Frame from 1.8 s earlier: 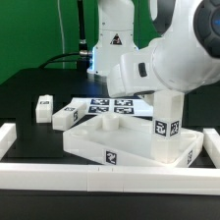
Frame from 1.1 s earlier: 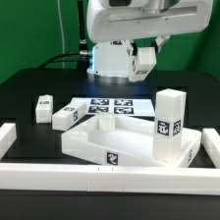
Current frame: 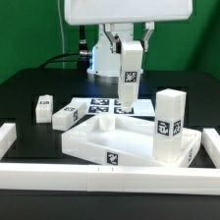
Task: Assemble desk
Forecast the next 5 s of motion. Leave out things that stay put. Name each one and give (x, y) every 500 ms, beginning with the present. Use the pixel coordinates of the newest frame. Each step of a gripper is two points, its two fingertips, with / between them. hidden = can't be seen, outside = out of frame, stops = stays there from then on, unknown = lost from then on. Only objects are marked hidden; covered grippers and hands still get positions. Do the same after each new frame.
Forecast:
white desk leg: (130, 76) (109, 74) (93, 79) (87, 83) (80, 94) (81, 99) (82, 103) (79, 106) (75, 107) (72, 107) (72, 107)
white desk top: (131, 141) (131, 141) (131, 141) (131, 141) (131, 141) (131, 141) (131, 141) (127, 141) (124, 140) stops
white desk leg: (169, 126) (169, 126) (169, 126) (169, 126) (169, 126) (169, 126) (169, 126) (168, 123) (169, 121) stops
gripper: (121, 53)/(138, 52) (101, 47)/(119, 49) (85, 53)/(103, 54) (78, 58)/(96, 59) (71, 67)/(88, 68) (73, 73)/(90, 74) (73, 77)/(91, 78) (71, 82)/(89, 83) (66, 81)/(93, 85) (61, 77)/(100, 82) (63, 63)/(103, 65)

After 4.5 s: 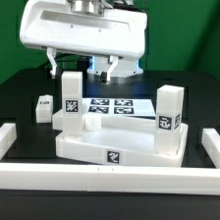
white desk leg: (72, 107) (72, 107) (70, 107) (68, 107) (67, 107) (66, 107) (68, 107) (69, 107) (71, 107) (74, 108) (78, 108)
white desk leg: (169, 121) (169, 121) (169, 121) (169, 121) (169, 121) (169, 121) (167, 120) (166, 120) (169, 119) (173, 118) (178, 116)
gripper: (61, 77)/(100, 82) (63, 63)/(103, 65) (66, 68)/(106, 67) (62, 72)/(102, 70) (47, 74)/(88, 72) (45, 80)/(86, 78) (54, 82)/(77, 81) (57, 82)/(75, 81) (59, 81)/(77, 82) (65, 82)/(77, 83) (76, 83)/(83, 85)

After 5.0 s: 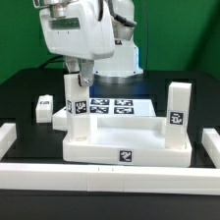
white desk leg: (78, 108) (77, 108) (77, 108) (77, 108) (76, 108) (75, 108) (78, 108) (83, 109) (89, 109) (95, 110) (96, 111)
white desk top: (128, 141) (128, 141) (128, 141) (128, 141) (127, 141) (125, 141) (128, 142) (133, 142) (139, 143) (145, 143) (145, 143)
white desk leg: (178, 116) (178, 116) (178, 116) (178, 116) (177, 116) (175, 117) (178, 119) (184, 122) (190, 123) (197, 120) (197, 120)
gripper: (76, 83)/(83, 85) (73, 84)/(92, 88) (66, 86)/(100, 87) (57, 89)/(97, 88) (53, 93)/(92, 90) (64, 92)/(82, 91) (64, 92)/(82, 92) (67, 93)/(83, 93) (77, 92)/(87, 94) (85, 93)/(92, 95) (82, 93)/(109, 97)

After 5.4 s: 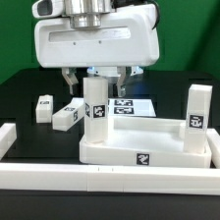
white desk leg: (96, 111) (97, 111) (98, 111) (99, 112) (99, 111) (100, 111) (102, 111) stops
white desk leg: (197, 120) (197, 120) (197, 120) (198, 119) (199, 118) (201, 115) stops
gripper: (79, 94)/(115, 96) (79, 95)/(120, 94) (82, 95)/(115, 94) (90, 95)/(108, 94) (90, 95)/(108, 94) (91, 95)/(108, 95) (94, 94)/(107, 96) (99, 94)/(106, 97) (103, 94)/(107, 98) (96, 93)/(118, 98) (90, 94)/(126, 96)

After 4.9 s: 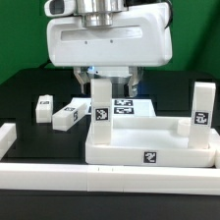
gripper: (91, 94)/(126, 96) (87, 95)/(128, 95) (85, 97)/(124, 96) (95, 97)/(113, 96) (95, 97)/(113, 97) (93, 97)/(110, 98) (94, 96)/(108, 99) (98, 96)/(105, 99) (94, 95)/(113, 102) (91, 97)/(125, 100) (89, 99)/(129, 99)

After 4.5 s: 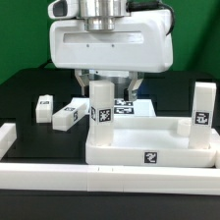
gripper: (91, 97)/(125, 100) (89, 99)/(129, 99) (86, 100)/(126, 98) (83, 101)/(120, 97) (93, 100)/(110, 98) (93, 100)/(110, 98) (92, 99)/(110, 99) (96, 98)/(111, 100) (96, 97)/(111, 101) (88, 97)/(122, 101) (84, 99)/(124, 100)

